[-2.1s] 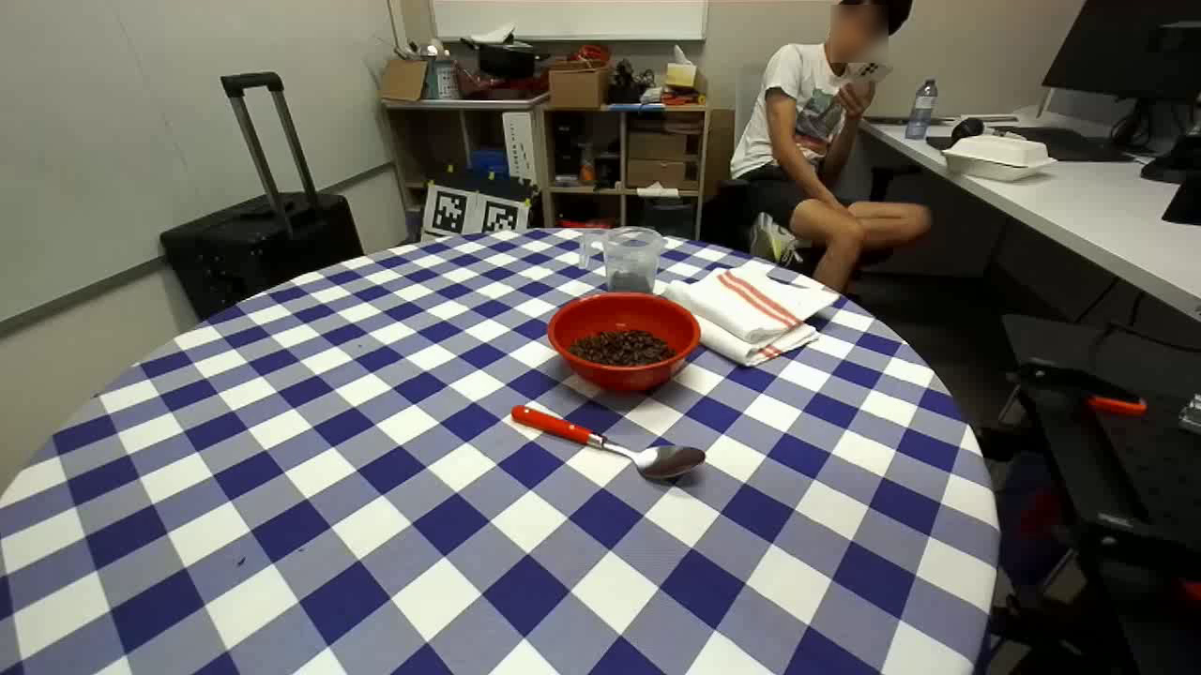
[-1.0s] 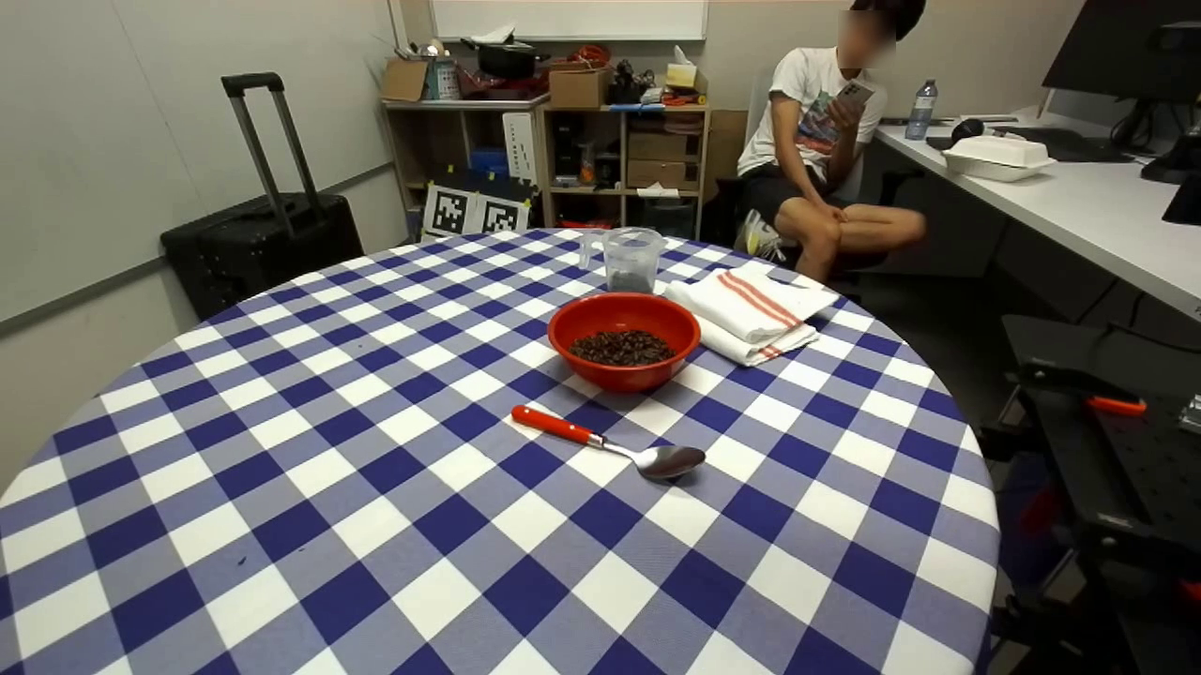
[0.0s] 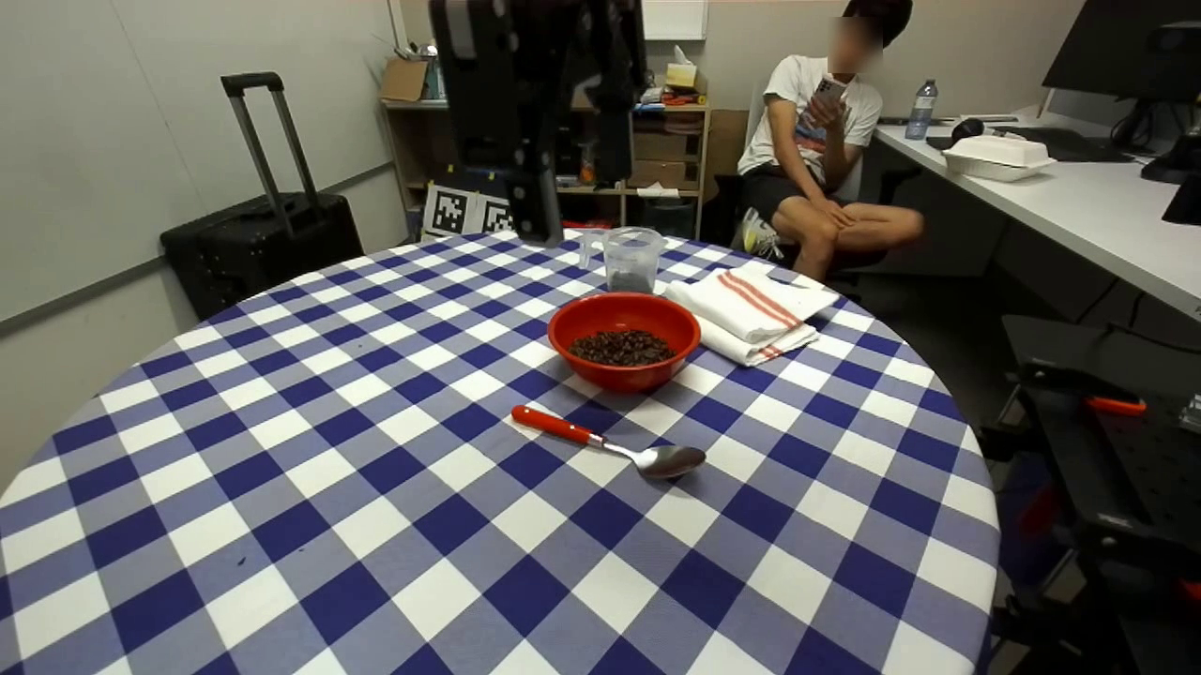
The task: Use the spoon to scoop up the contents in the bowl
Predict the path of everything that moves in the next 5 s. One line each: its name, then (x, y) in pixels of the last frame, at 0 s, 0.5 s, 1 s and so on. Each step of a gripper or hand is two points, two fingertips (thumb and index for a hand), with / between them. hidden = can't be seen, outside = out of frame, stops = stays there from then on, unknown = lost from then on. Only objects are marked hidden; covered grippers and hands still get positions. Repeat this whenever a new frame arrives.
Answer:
gripper: (611, 178)/(542, 242) (569, 258)/(499, 327) (570, 299)/(511, 365) (578, 348)/(524, 416) (573, 381)/(523, 452) (550, 375)/(498, 446) (545, 375)/(497, 444) (534, 383)/(493, 441) (524, 405)/(511, 423) (529, 402)/(519, 414) (537, 397)/(507, 426)

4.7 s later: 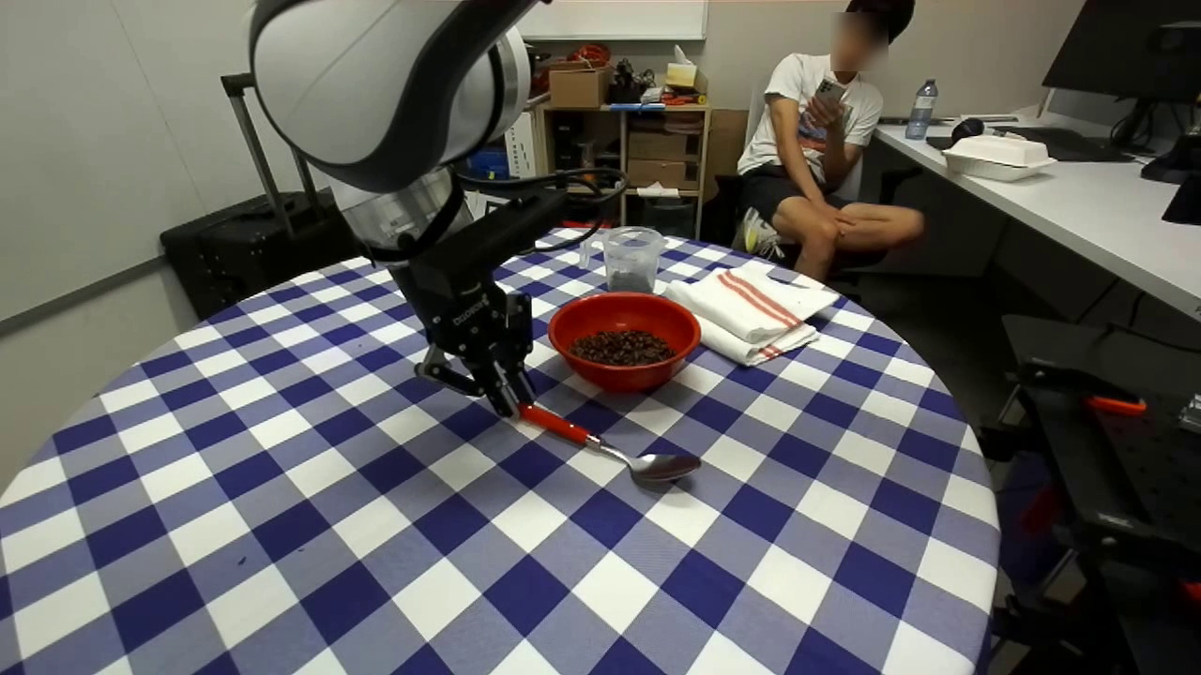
red-handled metal spoon: (610, 446) (608, 448) (608, 448) (605, 450) (572, 376) (537, 289) (575, 299) (612, 308) (623, 316) (621, 308) (620, 307)
gripper: (530, 401)/(518, 414) (547, 394)/(502, 435) (553, 402)/(526, 425) (547, 408)/(533, 418) (481, 343)/(464, 352) (468, 219)/(453, 228) (543, 209)/(530, 219) (573, 233)/(560, 242) (570, 252)/(557, 262) (568, 230)/(555, 240) (559, 226)/(546, 236)

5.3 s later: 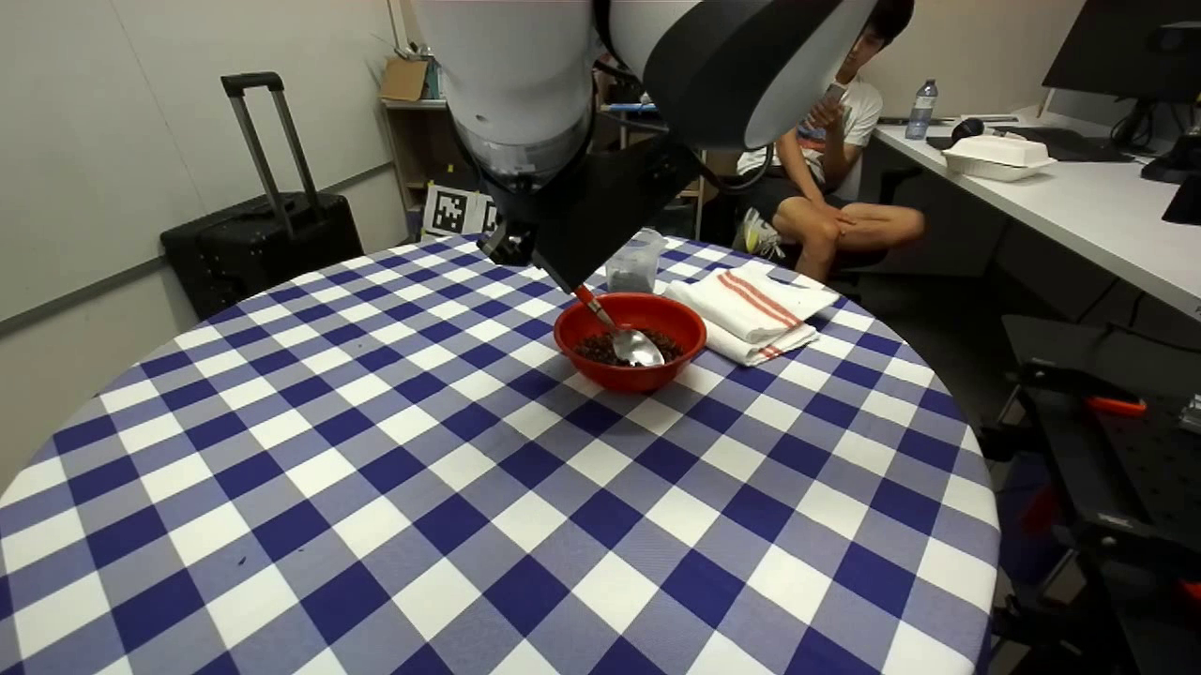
red-handled metal spoon: (617, 330) (625, 358) (626, 371) (625, 379) (624, 378) (621, 363) (618, 347) (628, 298) (643, 236) (639, 208) (621, 202)
red bowl of dark beans: (631, 341) (656, 358) (657, 371) (652, 383) stops
smartphone: (828, 97) (828, 97) (828, 97) (828, 97) (832, 97) (842, 97) (853, 97) (867, 96) (882, 94) (886, 90) (882, 85)
hand on the left: (844, 217)/(843, 231) (844, 217)/(843, 231) (844, 217)/(843, 231) (844, 217)/(843, 231) (846, 218)/(844, 231) (849, 218)/(848, 232) (853, 219)/(853, 232) (865, 219)/(867, 234) (881, 219)/(884, 236) (895, 190)/(902, 203) (908, 142)/(920, 148)
hand on the right: (839, 103)/(813, 99) (839, 103)/(813, 99) (839, 103)/(813, 99) (839, 103)/(813, 99) (842, 103)/(817, 99) (851, 103)/(826, 99) (859, 103)/(836, 99) (869, 102)/(847, 99) (880, 100)/(859, 99) (882, 96)/(862, 96) (878, 90)/(859, 91)
gripper: (551, 251)/(539, 262) (554, 287)/(542, 299) (561, 315)/(548, 327) (566, 323)/(553, 334) (568, 322)/(554, 331) (575, 299)/(561, 306) (571, 285)/(557, 292) (561, 225)/(545, 228) (582, 166)/(567, 169) (577, 154)/(566, 162) (535, 172)/(528, 182)

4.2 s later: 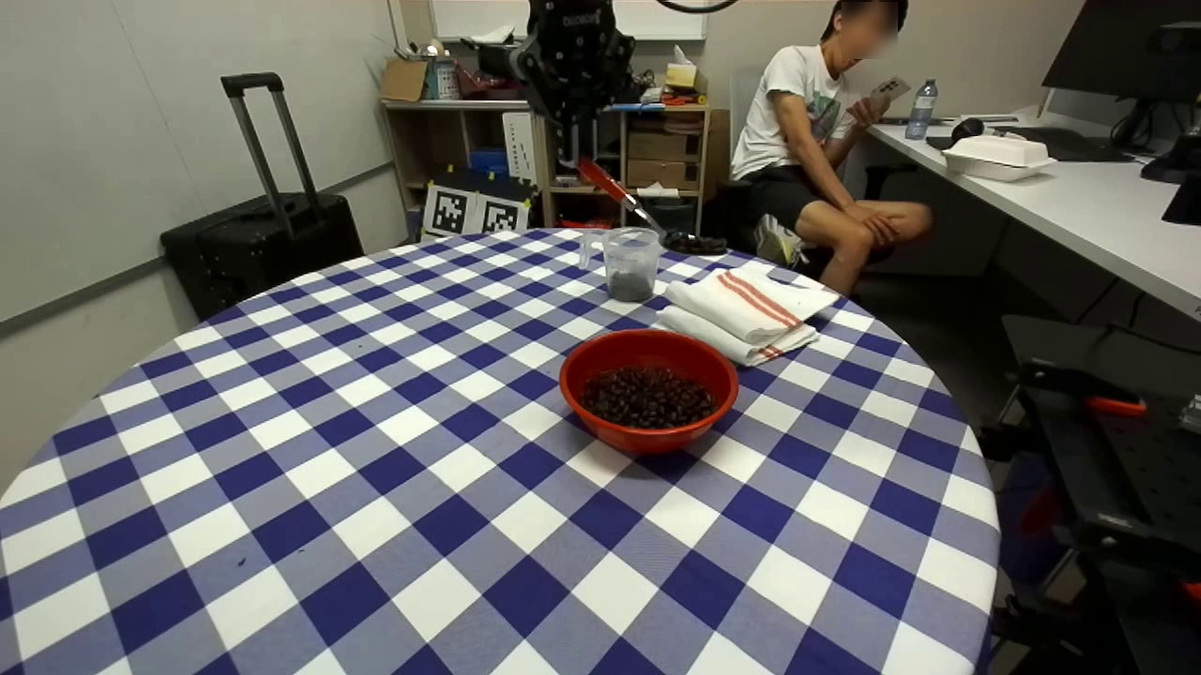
red-handled metal spoon: (649, 212) (631, 205) (613, 199) (596, 193) (585, 193) (584, 194) (584, 195) (592, 210) (584, 222) (562, 223) (568, 221)
smartphone: (888, 94) (884, 88) (881, 82) (878, 77) (878, 77) (874, 78) (868, 79) (864, 85) (862, 89) stops
clear water bottle: (921, 109) (921, 109) (921, 109) (921, 109) (921, 109) (889, 109) (853, 109) (825, 95) (823, 87) (835, 68) (837, 60)
hand on the left: (888, 219)/(891, 236) (900, 171)/(909, 181) (913, 122)/(927, 126) (925, 77)/(944, 75) (927, 80)/(941, 82) (891, 77)/(904, 79) (850, 72)/(863, 76) (824, 59)/(837, 66) (823, 55)/(838, 64) (828, 53)/(845, 55) (829, 50)/(846, 49)
gripper: (585, 158)/(571, 163) (565, 162)/(555, 171) (518, 175)/(511, 184) (507, 183)/(502, 192) (499, 185)/(493, 193) (497, 185)/(492, 193) (497, 185)/(492, 193) (508, 200)/(503, 208) (509, 212)/(503, 218) (493, 206)/(486, 213) (506, 198)/(499, 205)

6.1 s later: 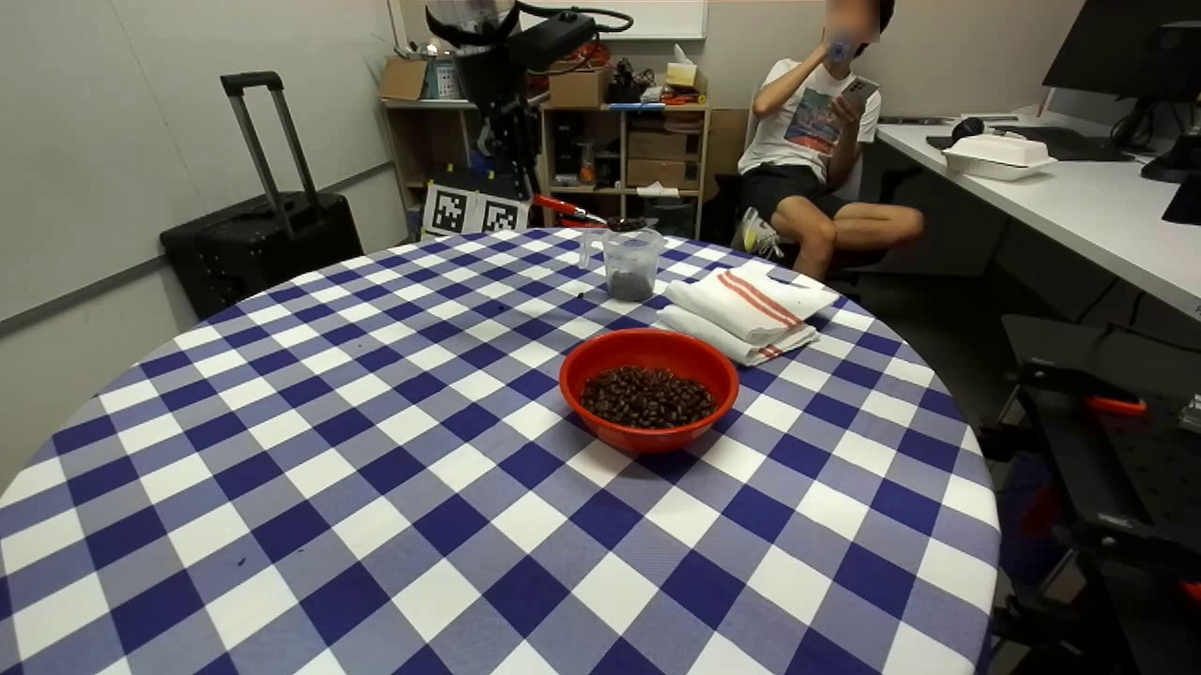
red-handled metal spoon: (595, 216) (604, 212) (609, 214) (610, 209) (600, 199) (597, 180) (602, 180) (606, 187) (599, 186) (583, 233) (574, 317)
clear water bottle: (839, 51) (872, 77) (914, 98) (924, 106) stops
hand on the left: (829, 45)/(846, 39) (870, 52)/(885, 50) (912, 71)/(927, 69) (922, 82)/(937, 77) (925, 82)/(942, 79) (925, 81)/(942, 79) (925, 82)/(942, 79) (917, 86)/(940, 84) (855, 175)/(857, 186) (836, 206)/(834, 220) (835, 210)/(833, 223)
gripper: (538, 195)/(532, 201) (548, 190)/(542, 197) (557, 191)/(550, 198) (561, 184)/(555, 192) (550, 170)/(544, 179) (545, 146)/(540, 157) (550, 149)/(544, 160) (548, 162)/(542, 173) (526, 161)/(518, 172) (501, 217)/(491, 230) (489, 297)/(475, 311)

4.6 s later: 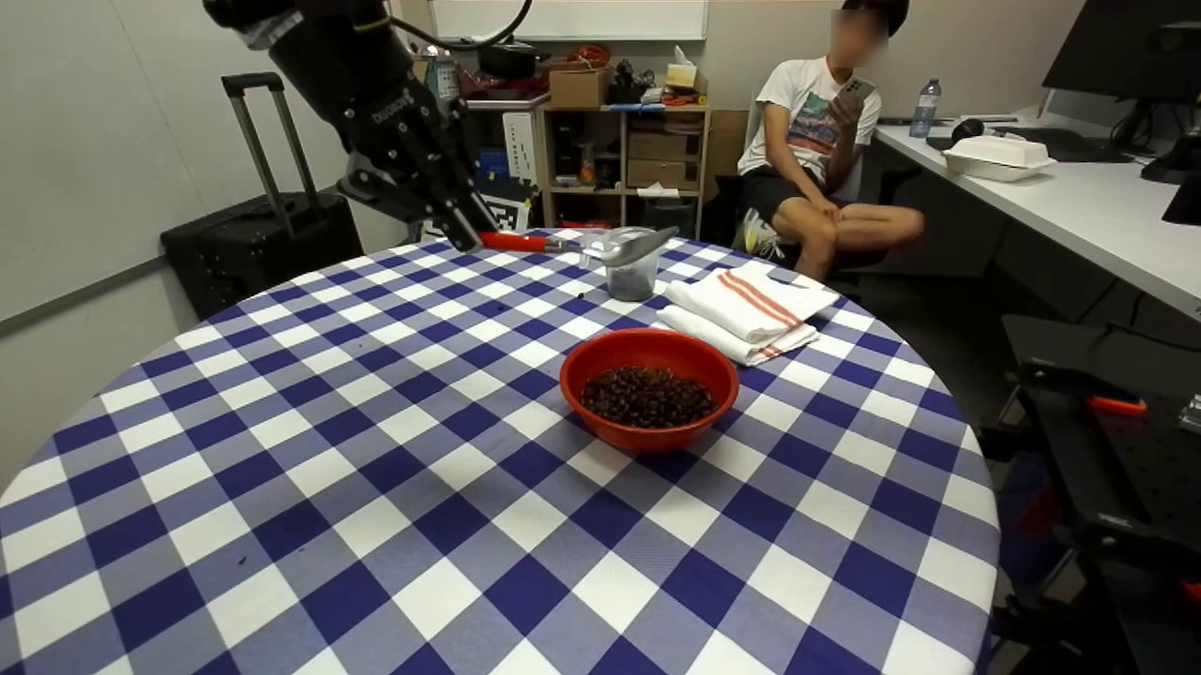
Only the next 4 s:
red-handled metal spoon: (580, 246) (573, 335) (566, 375) (559, 411) (552, 444) (545, 463) stops
gripper: (495, 231)/(484, 244) (492, 312)/(478, 327) (503, 355)/(489, 369) (503, 386)/(490, 401) (478, 410)/(464, 425) (482, 427)/(469, 441) (479, 402)/(444, 437) (483, 267)/(428, 309) (508, 170)/(471, 192)

